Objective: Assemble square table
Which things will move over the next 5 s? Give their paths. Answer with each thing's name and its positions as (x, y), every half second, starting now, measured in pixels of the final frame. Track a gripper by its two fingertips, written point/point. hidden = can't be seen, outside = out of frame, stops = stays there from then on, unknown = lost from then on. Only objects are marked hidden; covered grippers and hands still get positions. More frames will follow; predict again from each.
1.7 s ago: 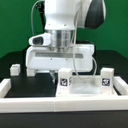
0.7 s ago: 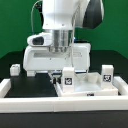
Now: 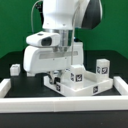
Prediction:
white square tabletop with attached legs: (78, 82) (74, 81) (68, 80) (66, 80) (62, 81) (56, 81) (57, 82) (62, 82) (65, 81) (67, 81) (75, 79)
gripper: (54, 83)/(55, 83) (56, 84)/(57, 83) (56, 84)/(57, 84) (65, 85)/(64, 84) (69, 87)/(68, 86) (76, 87)/(74, 86) (75, 87)/(74, 87) (90, 86)/(88, 86) (88, 86)/(86, 86) (94, 85)/(92, 85) (100, 85)/(98, 84)

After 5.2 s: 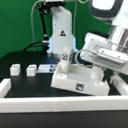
white square tabletop with attached legs: (81, 78) (83, 76) (90, 74) (92, 74) (95, 73) (94, 80) (92, 87) stops
gripper: (106, 83)/(104, 82) (107, 83)/(105, 82) (118, 80)/(116, 79) (118, 82)/(116, 81) (122, 81)/(120, 80) (122, 83)/(120, 82) (125, 83)/(115, 78) outside/(111, 76) (125, 76)/(105, 66) (112, 60)/(90, 49) (112, 62)/(90, 51)

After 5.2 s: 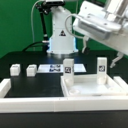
gripper: (108, 65)/(87, 54) (92, 65)/(81, 56) (90, 65)/(84, 57) (70, 61)/(80, 57) (70, 60)/(84, 58) (60, 54)/(81, 56) (46, 54)/(67, 56) (44, 54)/(65, 56) (29, 56)/(49, 57) (29, 58)/(49, 58) (21, 61)/(40, 62)

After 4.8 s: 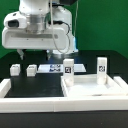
white table leg with tags: (32, 70) (32, 70) (32, 70) (32, 70) (32, 70) (32, 70) (36, 70) (36, 65) (37, 53) (38, 55) (41, 52)
gripper: (25, 59)/(44, 60) (21, 63)/(39, 63) (22, 64)/(39, 64) (24, 67)/(41, 67) (25, 70)/(41, 69) (27, 70)/(41, 70) (31, 71)/(38, 70) (32, 66)/(39, 65) (32, 54)/(40, 53) (33, 56)/(42, 56) (35, 49)/(44, 48)

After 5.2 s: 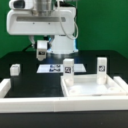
white table leg with tags: (42, 50) (47, 51) (61, 48) (71, 49) (81, 52) (93, 55) (91, 57) (109, 61) (114, 67) (114, 72) (117, 75)
gripper: (36, 48)/(46, 48) (41, 48)/(50, 48) (55, 43)/(65, 43) (59, 43)/(70, 43) (76, 48)/(86, 47) (88, 51)/(98, 50) (88, 52)/(98, 51) (109, 59)/(119, 58) (108, 60)/(119, 59) (109, 67)/(120, 66) (113, 69)/(123, 68)

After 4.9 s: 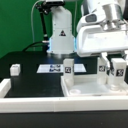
white table leg with tags: (117, 74) (117, 77) (117, 78) (116, 78) stops
gripper: (113, 69)/(123, 68) (112, 71)/(122, 70) (111, 73)/(121, 72) (108, 74)/(125, 72) (105, 74)/(127, 72) (106, 69)/(127, 66) (106, 70)/(127, 66) (104, 72)/(126, 67) (110, 71)/(120, 69) (109, 71)/(120, 69) (109, 70)/(120, 70)

